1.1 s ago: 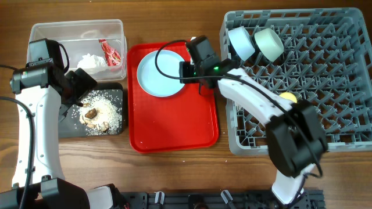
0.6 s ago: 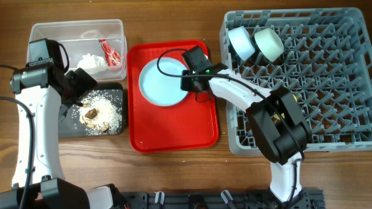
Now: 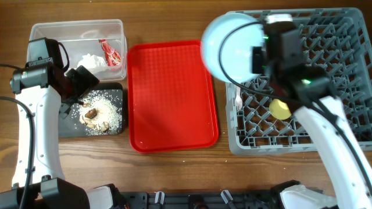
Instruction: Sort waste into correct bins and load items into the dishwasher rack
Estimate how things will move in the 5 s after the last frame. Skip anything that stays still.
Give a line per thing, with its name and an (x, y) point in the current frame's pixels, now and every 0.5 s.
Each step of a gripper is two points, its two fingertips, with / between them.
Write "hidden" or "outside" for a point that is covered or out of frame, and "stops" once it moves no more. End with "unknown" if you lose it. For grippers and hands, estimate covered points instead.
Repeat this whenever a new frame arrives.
light blue plate: (234, 48) (259, 74) (261, 80) (260, 78) (265, 78) stops
robot's left gripper: (70, 107)/(93, 84) (73, 106)/(95, 83) (73, 106)/(95, 83) (81, 100)/(105, 79) (99, 111)/(128, 99) (89, 130)/(120, 122) stops
robot's right gripper: (267, 47)/(267, 47) (303, 72)/(303, 72) (283, 71)/(285, 71) (260, 68)/(286, 68) (256, 86)/(284, 85) (265, 113)/(298, 109) (266, 110)/(300, 105) (265, 108)/(303, 98) (256, 110)/(286, 105) (265, 106)/(295, 106) (266, 106)/(297, 106)

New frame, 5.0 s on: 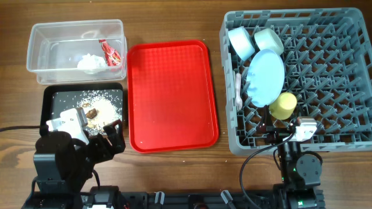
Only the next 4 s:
robot's left gripper: (89, 131)/(120, 122) (89, 131)/(120, 122) (87, 131)/(119, 122) (78, 112)/(112, 108) (92, 106)/(124, 107) (95, 111)/(125, 110) stops

